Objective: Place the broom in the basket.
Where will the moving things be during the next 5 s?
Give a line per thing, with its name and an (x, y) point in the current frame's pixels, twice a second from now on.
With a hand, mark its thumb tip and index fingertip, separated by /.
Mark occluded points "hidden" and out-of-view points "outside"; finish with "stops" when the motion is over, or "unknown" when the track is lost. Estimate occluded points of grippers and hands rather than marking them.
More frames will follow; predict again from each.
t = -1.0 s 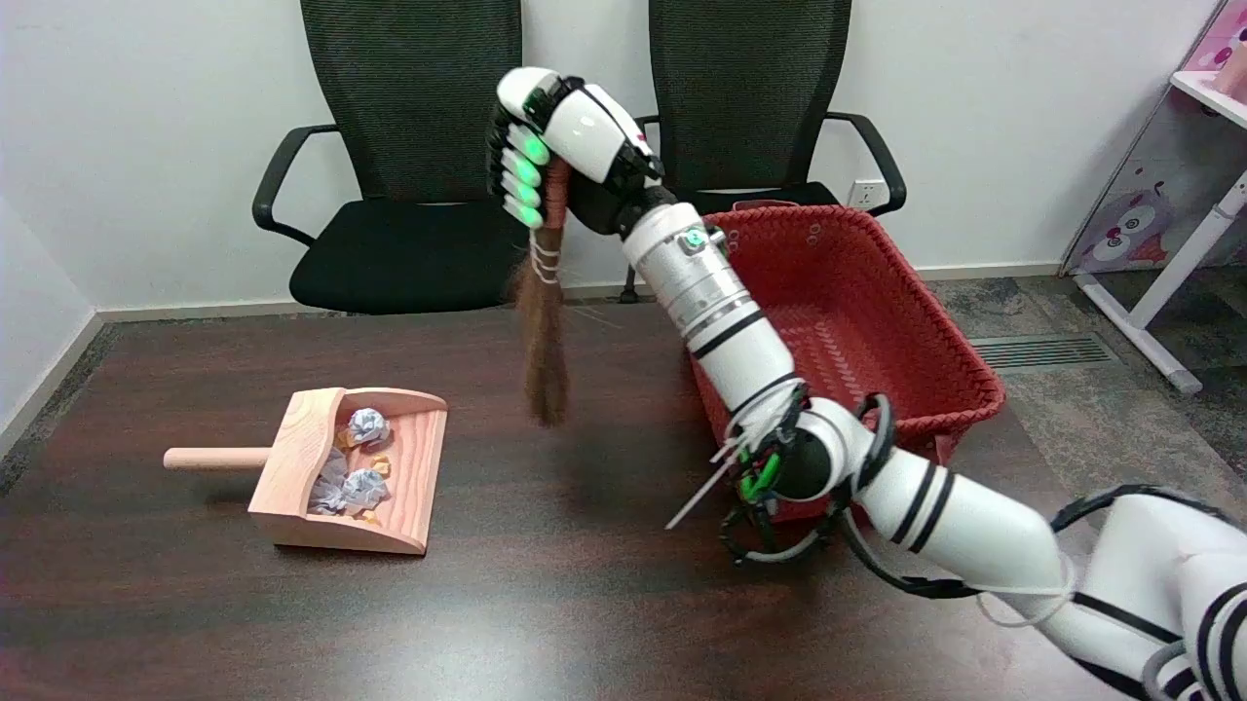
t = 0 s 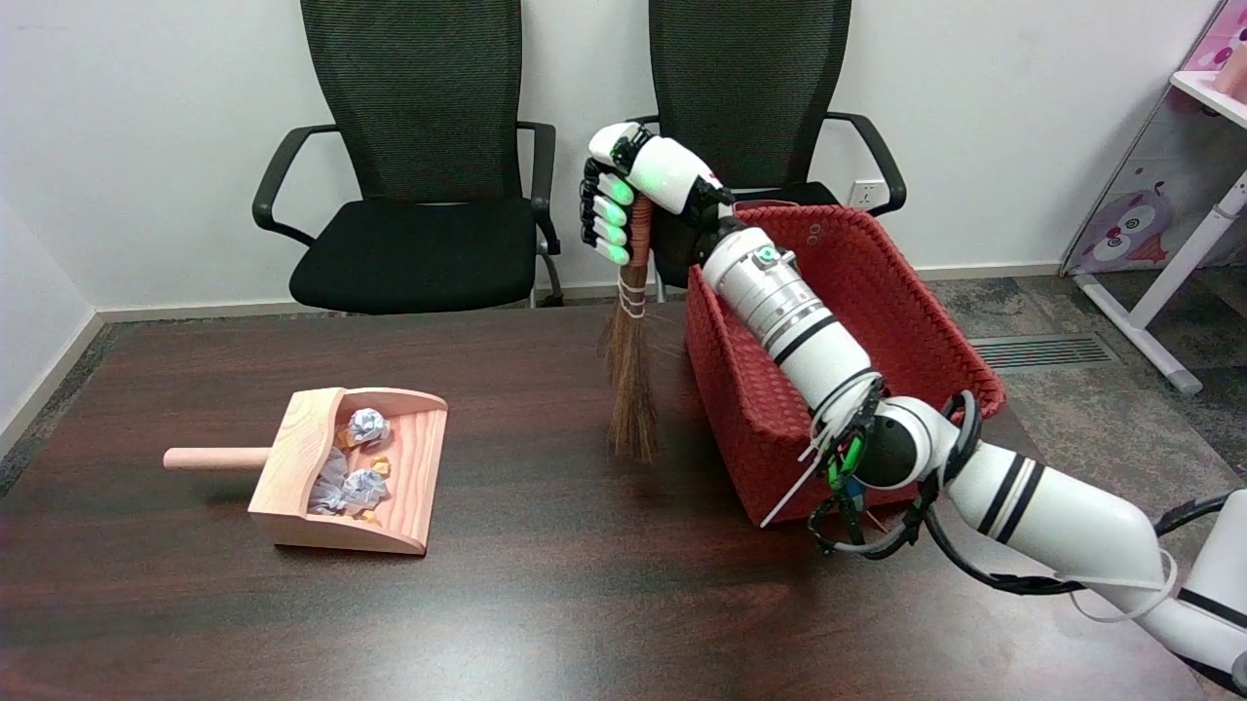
straw broom: (631, 321) (627, 285) (624, 248) (639, 173) (706, 96) (777, 126) (807, 193) (774, 302) (756, 345) (748, 354) (748, 354)
five-fingered robot hand: (629, 189)/(622, 191) (638, 137)/(628, 140) (646, 86)/(635, 89) (651, 55)/(639, 58) outside outside (822, 62)/(813, 64) (772, 183)/(764, 181) (736, 253)/(729, 257) (698, 284)/(684, 284) (651, 300)/(627, 249)

